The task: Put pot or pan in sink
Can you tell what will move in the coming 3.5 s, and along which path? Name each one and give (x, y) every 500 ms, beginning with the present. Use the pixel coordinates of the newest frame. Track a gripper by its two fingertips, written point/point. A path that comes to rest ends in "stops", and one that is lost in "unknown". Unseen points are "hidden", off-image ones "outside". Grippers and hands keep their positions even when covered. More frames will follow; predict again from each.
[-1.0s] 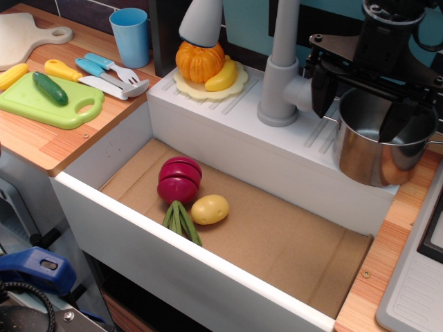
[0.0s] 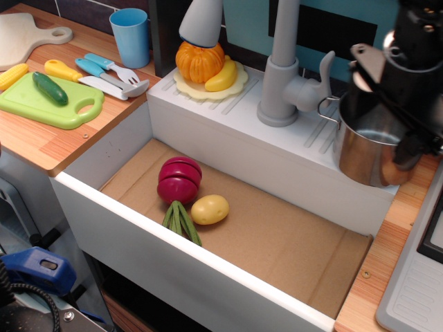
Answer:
stainless steel pot: (384, 135) (384, 135) (384, 135) (383, 135) (379, 134) (343, 147) (300, 180) (294, 215)
black robot gripper: (350, 125)/(399, 166) (392, 115)/(431, 160) (390, 135)/(427, 178) (384, 146)/(412, 180) (401, 167)/(407, 176) (375, 179)/(382, 188) (335, 207)/(342, 217) (334, 246)/(341, 255)

